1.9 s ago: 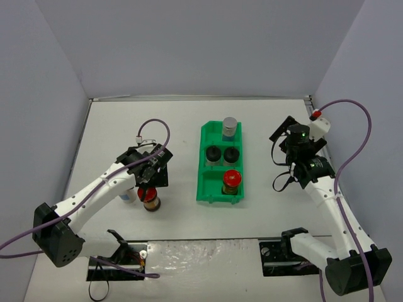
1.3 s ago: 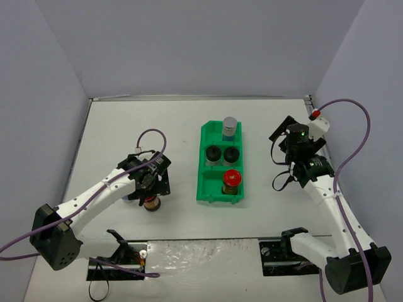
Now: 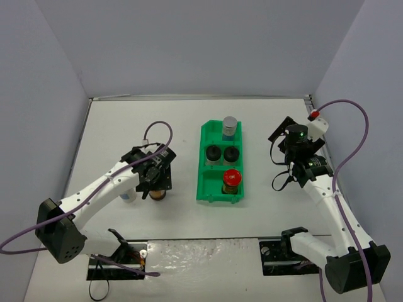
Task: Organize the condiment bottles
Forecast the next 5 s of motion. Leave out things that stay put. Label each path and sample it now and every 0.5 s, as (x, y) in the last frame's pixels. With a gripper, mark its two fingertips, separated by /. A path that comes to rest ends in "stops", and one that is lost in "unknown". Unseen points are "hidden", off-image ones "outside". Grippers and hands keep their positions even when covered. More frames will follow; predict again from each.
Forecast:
red-lidded sauce jar: (156, 188) (182, 157) (207, 171) (212, 179) (214, 182) stops
left gripper: (143, 190)/(166, 188) (172, 157)/(192, 161) (198, 168)/(217, 175) (203, 178)/(222, 187) (204, 182)/(224, 191) (201, 182)/(228, 192) (192, 178)/(219, 188) (172, 172)/(200, 177) (118, 161)/(145, 155) (106, 182)/(135, 171) (110, 192)/(139, 178)

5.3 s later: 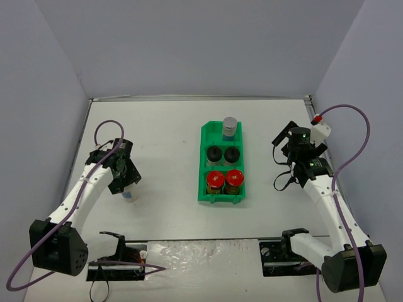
silver-capped white shaker bottle: (126, 187) (148, 158) (170, 128) (189, 128) (204, 126) (214, 126) stops
left gripper: (115, 191)/(137, 180) (138, 161)/(158, 155) (160, 131)/(179, 130) (179, 130)/(197, 132) (194, 128)/(210, 133) (204, 128)/(220, 134) (205, 131)/(220, 138) (202, 131)/(223, 139) (199, 131)/(224, 140) (198, 128)/(223, 138) (162, 129)/(189, 136)

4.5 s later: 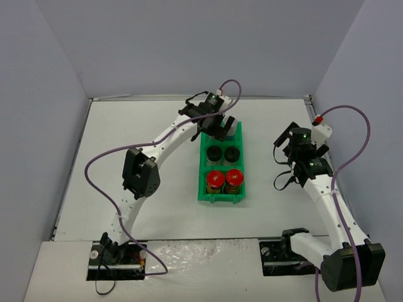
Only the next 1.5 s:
left gripper: (198, 128)/(223, 138) (162, 129)/(189, 136) (141, 137)/(168, 140) (135, 142)/(162, 143)
right gripper: (275, 145)/(308, 164) (274, 141)/(307, 158) (271, 129)/(305, 143) (269, 121)/(305, 133)

